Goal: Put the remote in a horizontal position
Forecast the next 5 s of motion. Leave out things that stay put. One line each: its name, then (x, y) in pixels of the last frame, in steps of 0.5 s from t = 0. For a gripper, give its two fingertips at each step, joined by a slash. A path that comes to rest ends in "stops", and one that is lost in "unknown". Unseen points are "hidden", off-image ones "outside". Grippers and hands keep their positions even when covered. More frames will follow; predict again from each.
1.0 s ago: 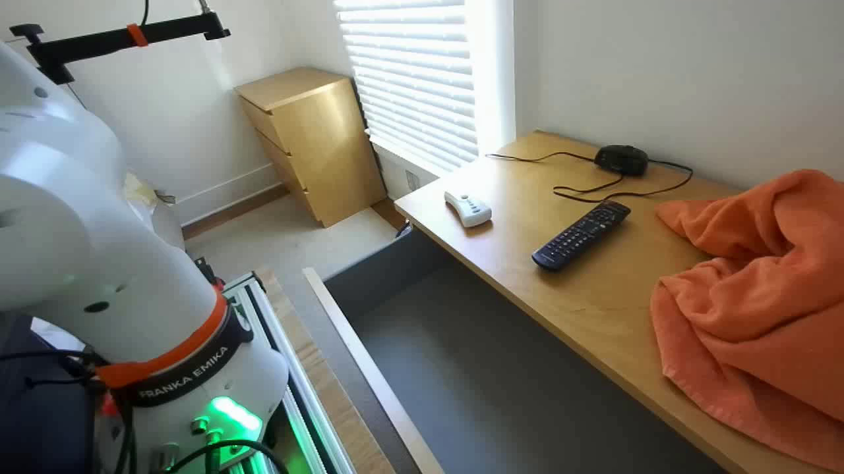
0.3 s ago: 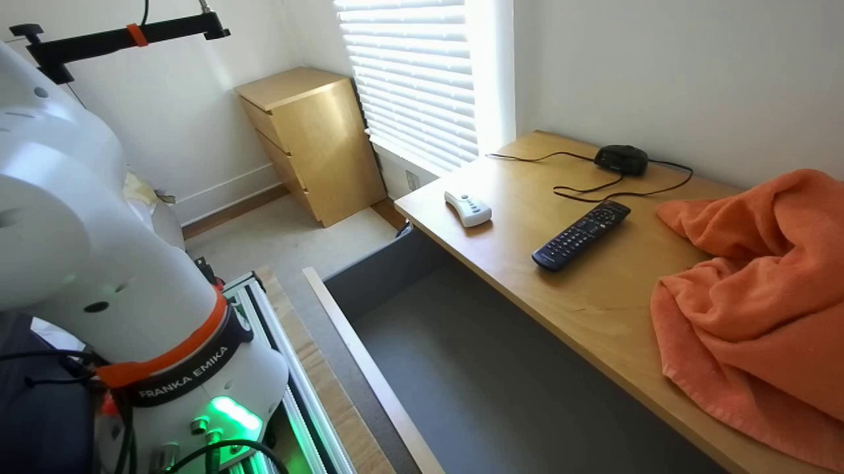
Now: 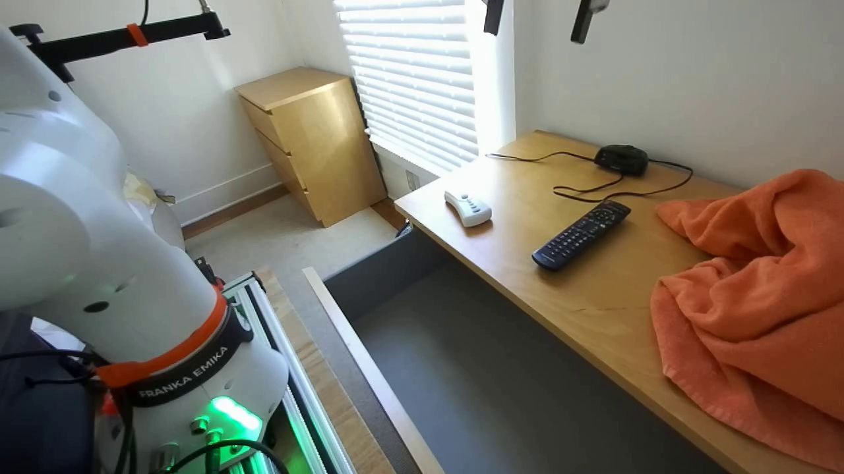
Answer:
gripper: (577, 44)/(496, 38) (588, 142)/(529, 126) (598, 161)/(545, 141) (600, 167)/(549, 147) (613, 195)/(569, 171) (614, 233)/(572, 208) (616, 241)/(573, 217) (601, 250)/(559, 227) (591, 245)/(567, 229) (591, 240)/(575, 223) (588, 231)/(583, 213)

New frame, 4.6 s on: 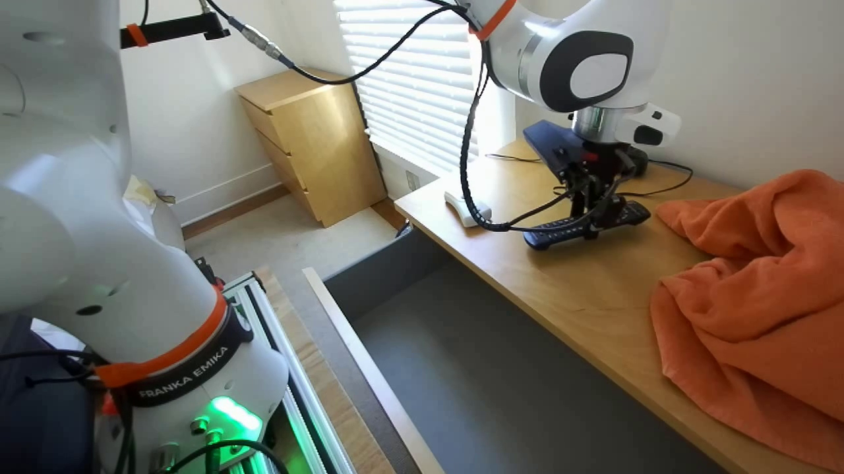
gripper: (590, 238)/(576, 221) (589, 232)/(586, 214) (586, 241)/(596, 225) (573, 241)/(589, 228) (569, 238)/(588, 226) (593, 214)/(610, 188) (606, 193)/(600, 164) (600, 199)/(572, 172) (604, 208)/(556, 189) (601, 201)/(547, 187) (603, 180)/(547, 168)

